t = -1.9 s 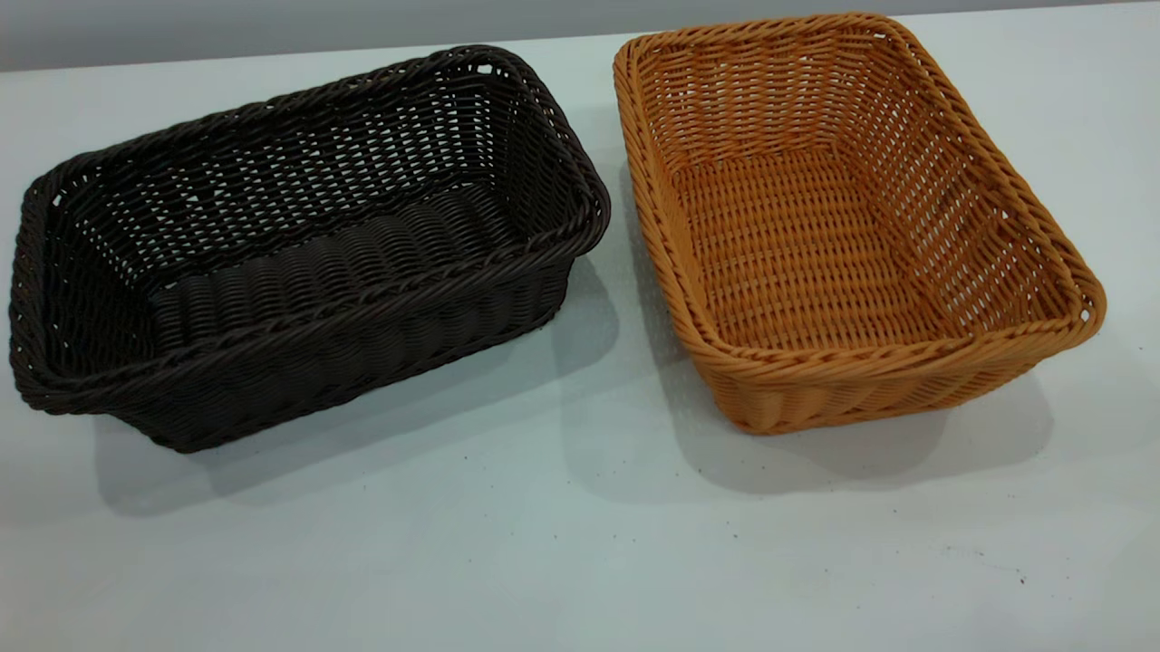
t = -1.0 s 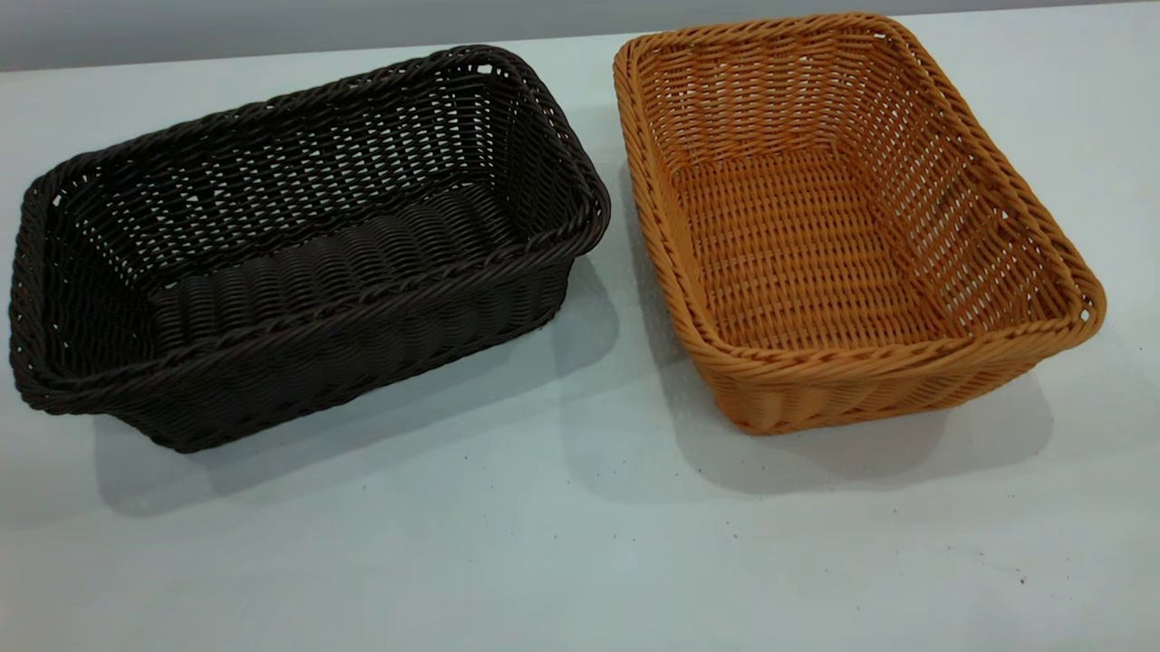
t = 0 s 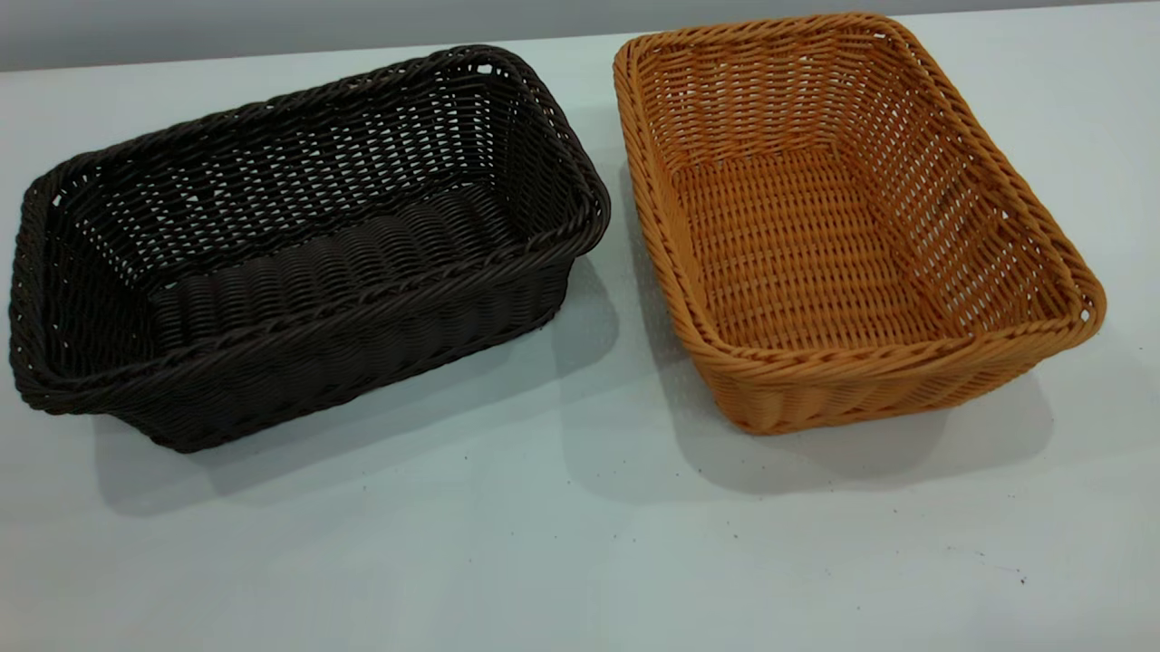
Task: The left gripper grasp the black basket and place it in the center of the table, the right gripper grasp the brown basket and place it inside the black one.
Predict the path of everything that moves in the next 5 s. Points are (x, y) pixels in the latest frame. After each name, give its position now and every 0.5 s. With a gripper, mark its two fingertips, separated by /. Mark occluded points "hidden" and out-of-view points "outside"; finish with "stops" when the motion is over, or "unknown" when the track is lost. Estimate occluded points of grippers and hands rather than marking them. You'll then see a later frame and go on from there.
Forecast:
right gripper: outside outside outside (1035, 138)/(1077, 293) (922, 239)/(970, 392) (881, 290)/(923, 425) (871, 325)/(916, 451) (856, 321)/(901, 439) (846, 315)/(890, 422) (862, 318)/(898, 406) (863, 340)/(886, 415)

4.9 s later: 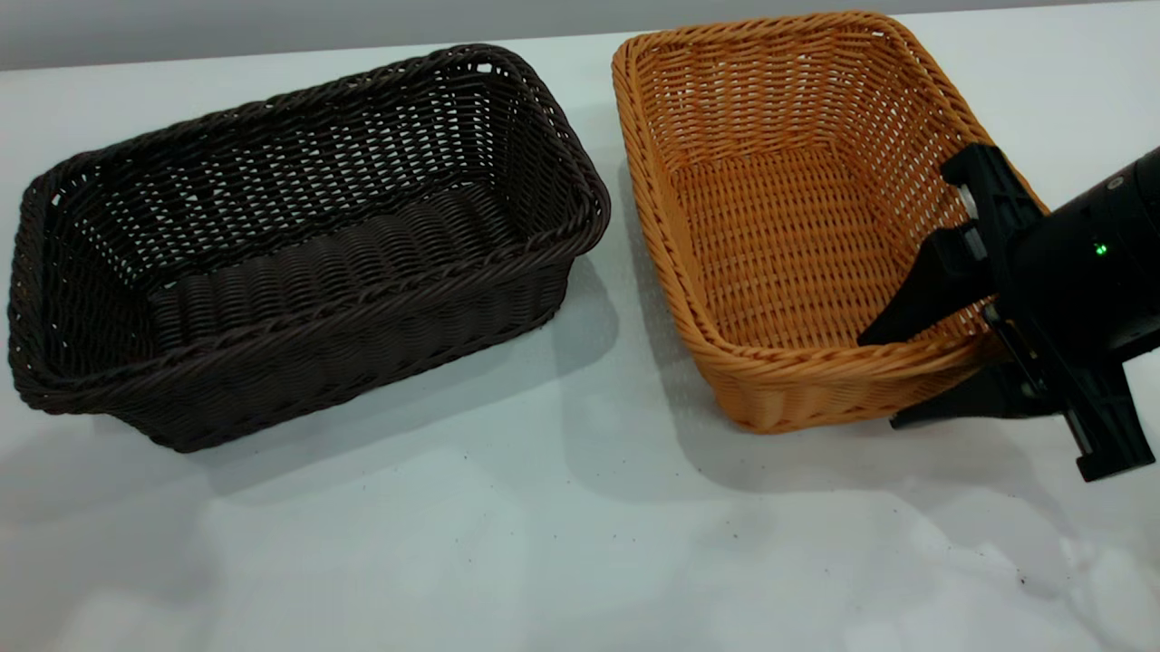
black wicker basket: (310, 248) (310, 248) (310, 248) (310, 248) (310, 248) (310, 248) (310, 248) (310, 248) (310, 248) (318, 259) (361, 276)
brown wicker basket: (846, 223) (829, 221) (895, 132) (962, 51) (997, 9) hidden hidden hidden hidden hidden hidden
left gripper: outside outside outside outside (165, 102)/(147, 145) (194, 151)/(175, 192) (233, 200)/(224, 251) (280, 239)/(298, 306) (310, 283)/(342, 350) (324, 316)/(356, 368) (361, 328)/(390, 377)
right gripper: (859, 340)/(892, 422) (876, 337)/(869, 394) (957, 235)/(948, 290) outside outside outside outside outside outside outside outside

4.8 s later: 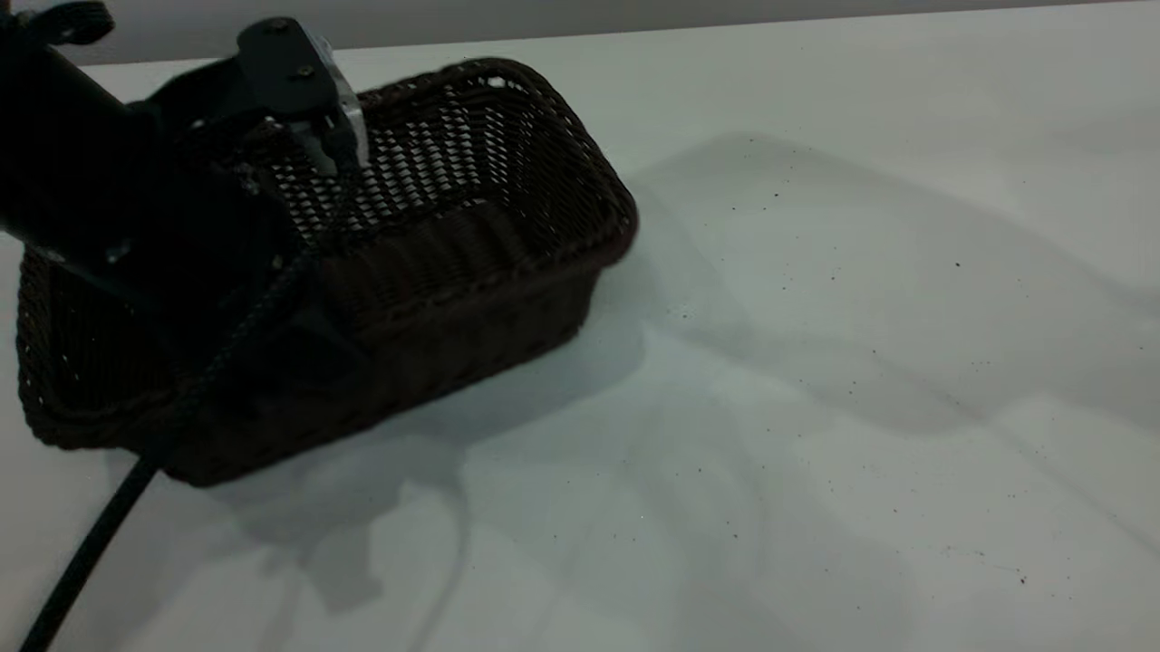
black wicker basket: (328, 272) (397, 282) (467, 292) (513, 306) (530, 318) (528, 323) stops
brown wicker basket: hidden hidden hidden hidden hidden hidden hidden hidden hidden (498, 35) (493, 106)
left gripper: (333, 322)/(366, 368) (390, 335)/(415, 387) (447, 348)/(464, 407) (489, 374)/(503, 439) (503, 396)/(517, 464) (510, 357)/(518, 437) (526, 266)/(526, 369) outside outside outside outside
right gripper: outside outside outside outside outside outside outside outside outside (838, 28)/(880, 8) (817, 106)/(865, 85)

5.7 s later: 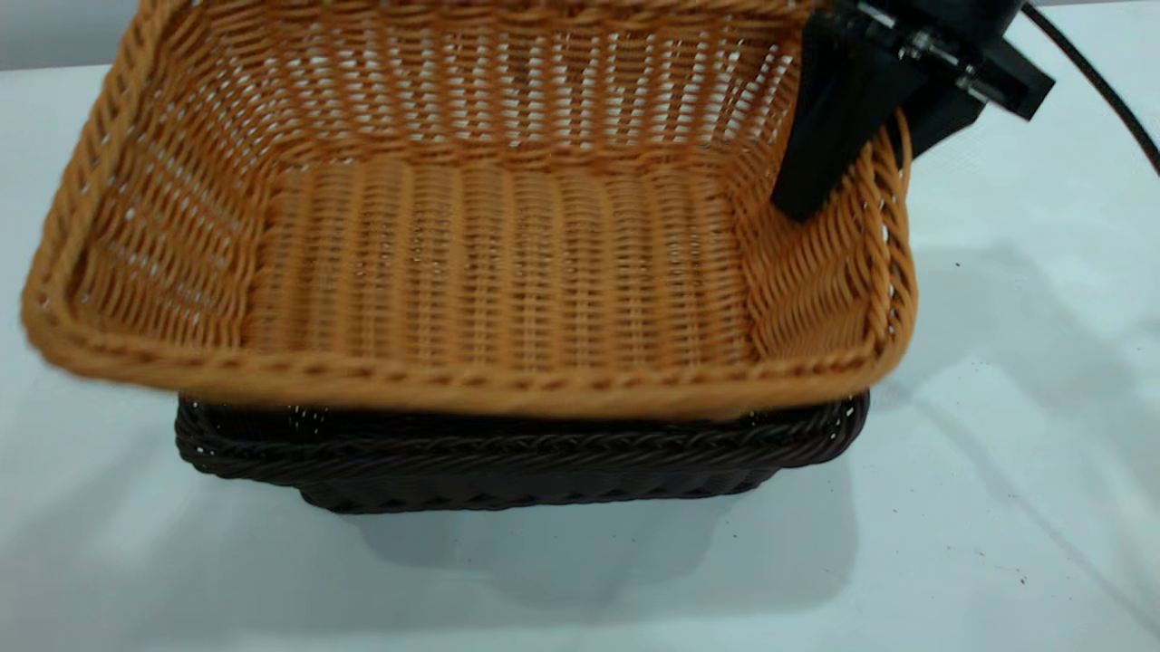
black wicker basket: (524, 328) (523, 332) (522, 337) (523, 343) (520, 354) (510, 363) (502, 369) stops
brown wicker basket: (486, 201) (494, 232) (502, 263) (501, 267) (478, 270) (460, 281) (484, 310) stops
right gripper: (788, 212)/(845, 188) (788, 237)/(842, 211) (787, 263)/(839, 234) (789, 266)/(842, 237) (775, 270)/(831, 241) (750, 274)/(826, 250) (766, 254)/(869, 239) (831, 137)/(926, 134) (881, 47)/(970, 54) outside outside

